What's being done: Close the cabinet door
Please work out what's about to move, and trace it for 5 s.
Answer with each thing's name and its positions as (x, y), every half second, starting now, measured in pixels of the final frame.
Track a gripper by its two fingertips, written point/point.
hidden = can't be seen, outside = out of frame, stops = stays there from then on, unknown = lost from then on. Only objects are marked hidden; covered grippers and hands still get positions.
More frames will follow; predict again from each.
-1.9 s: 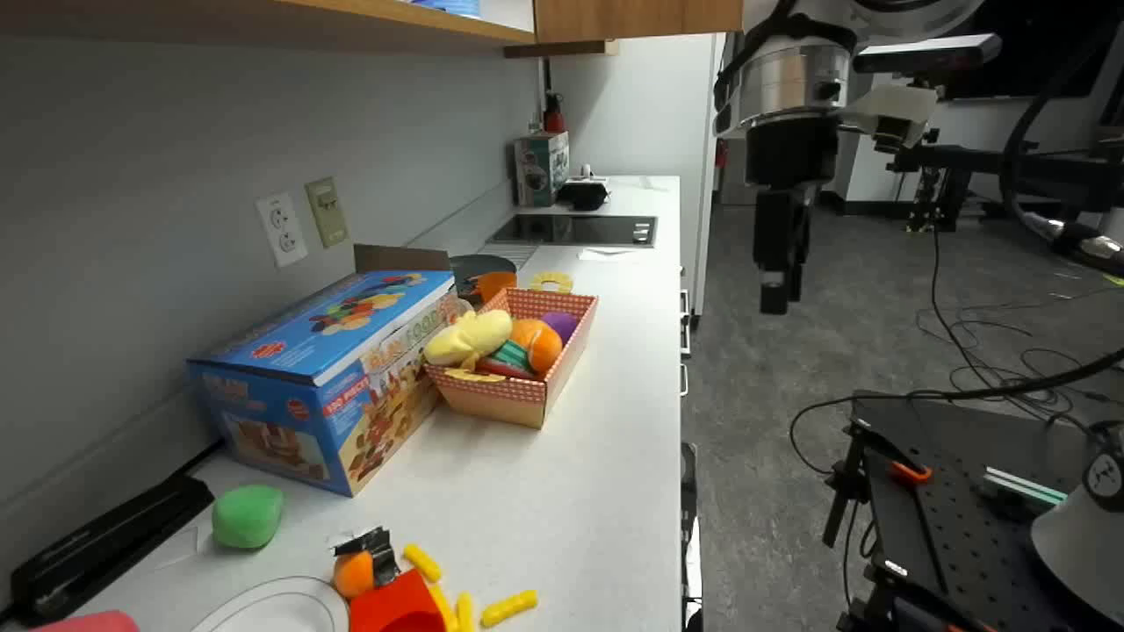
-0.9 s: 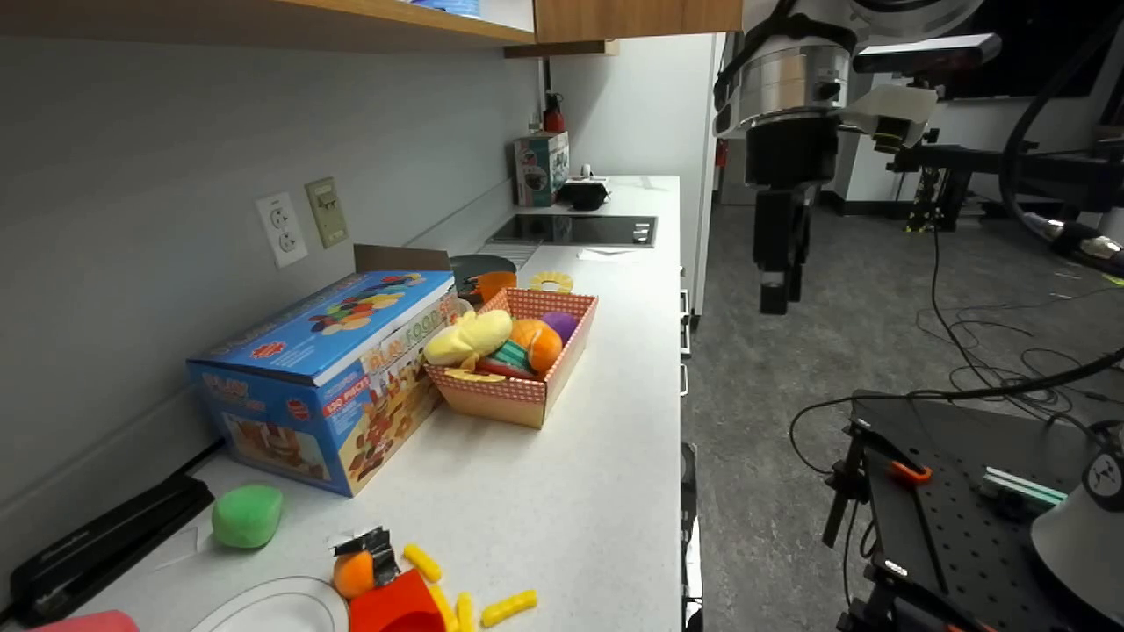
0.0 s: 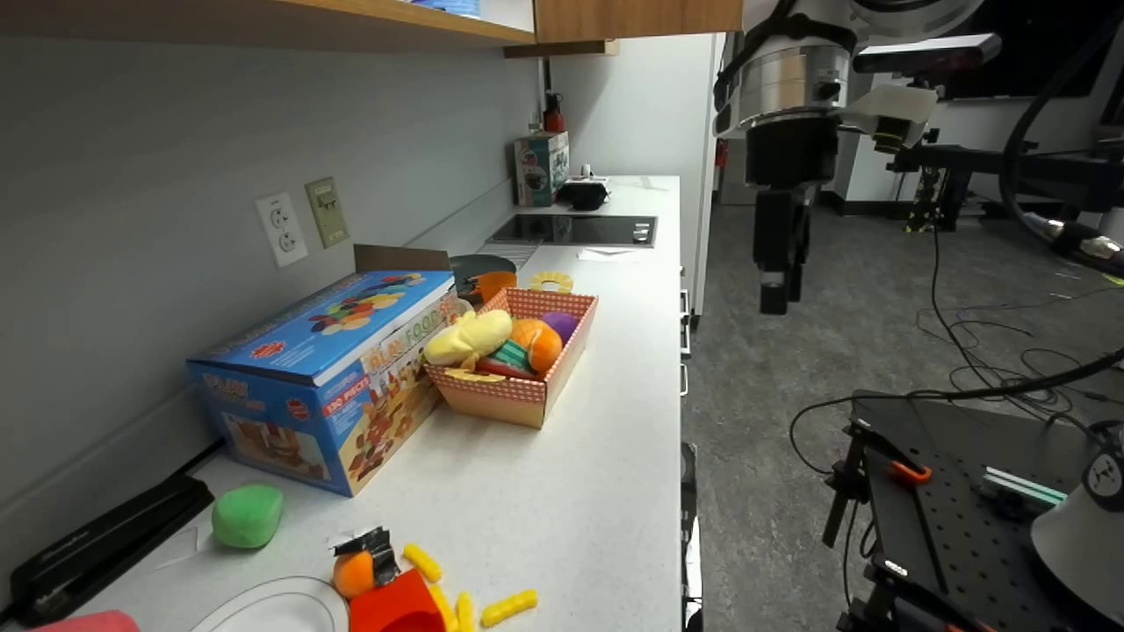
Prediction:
gripper: (788, 301)/(774, 314) (788, 301)/(774, 314) (788, 301)/(774, 314) (783, 286)/(771, 301) (825, 228)/(829, 238) (910, 235)/(990, 252) (951, 247)/(1087, 275) (956, 256)/(1097, 282) (954, 262)/(1122, 284) stops

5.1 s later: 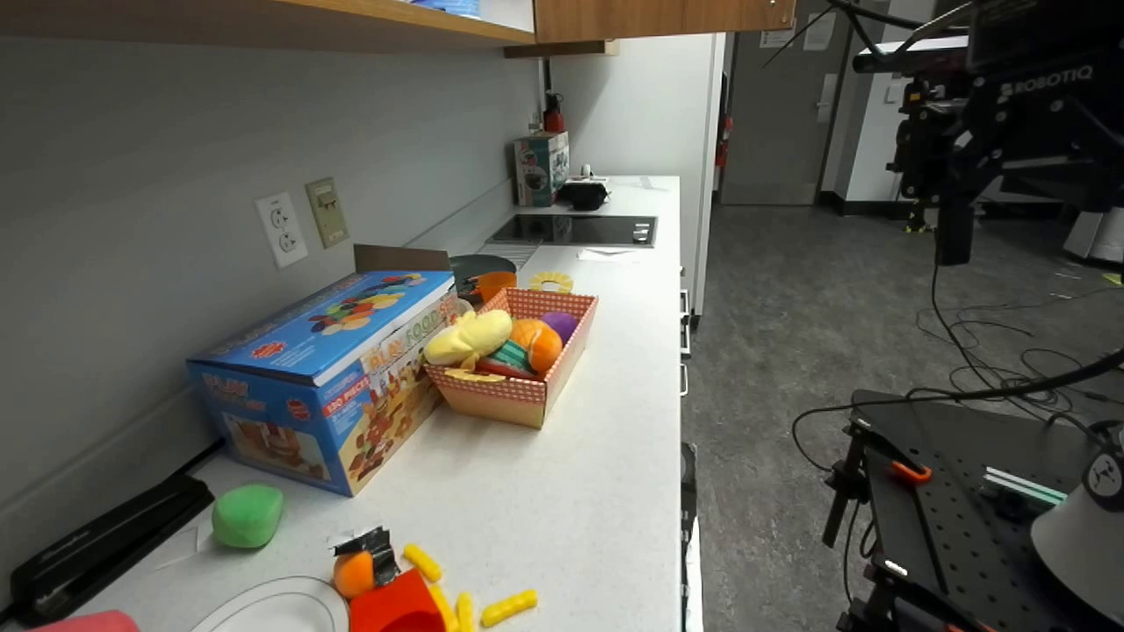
gripper: (953, 265)/outside (875, 252)/(1033, 268) (865, 253)/(1027, 267) (987, 221)/outside outside outside outside outside (965, 72)/outside (757, 275)/(891, 353) (775, 303)/(916, 375)

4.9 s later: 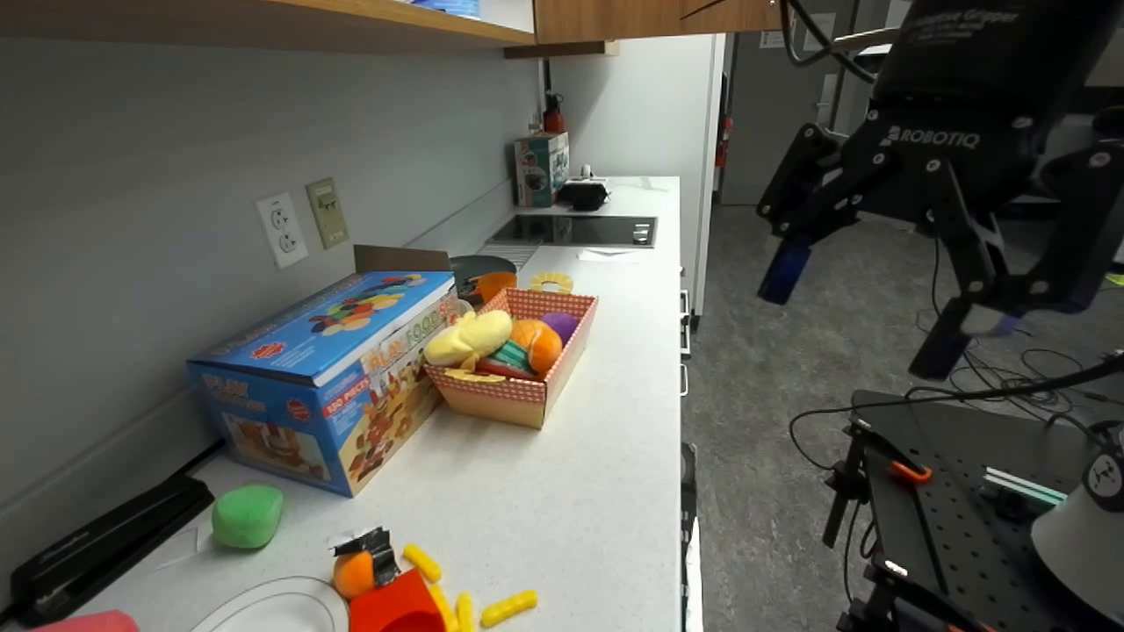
gripper: (775, 303)/(916, 375) (810, 245)/(991, 316) (965, 136)/outside outside outside outside outside outside outside outside outside

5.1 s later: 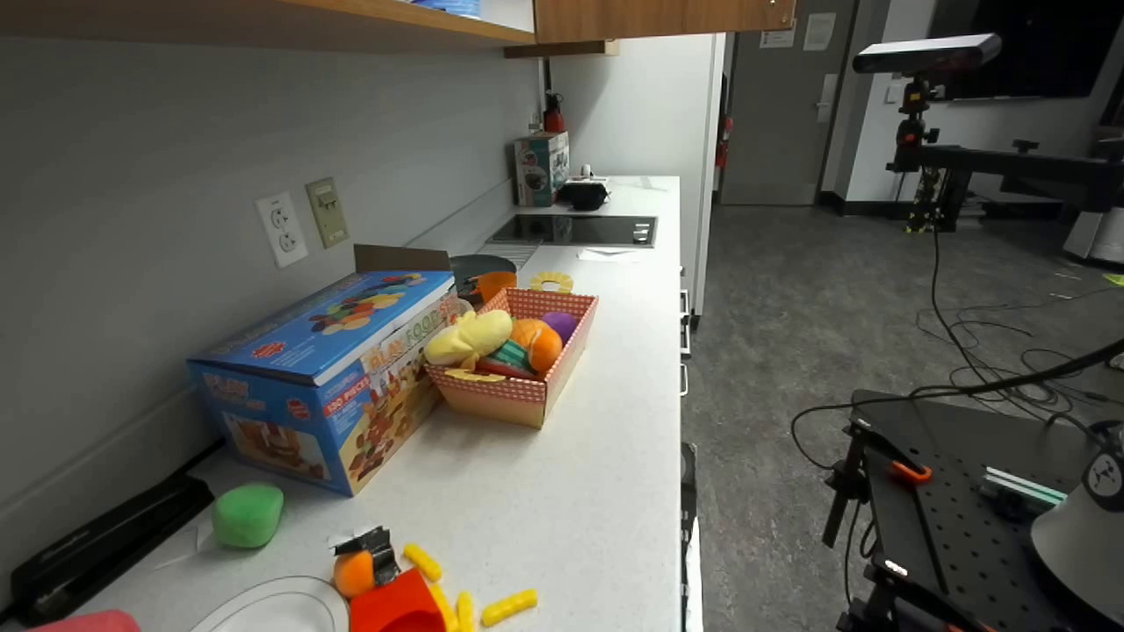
gripper: outside outside outside outside outside outside outside outside/(768, 20) outside/(822, 26) outside outside

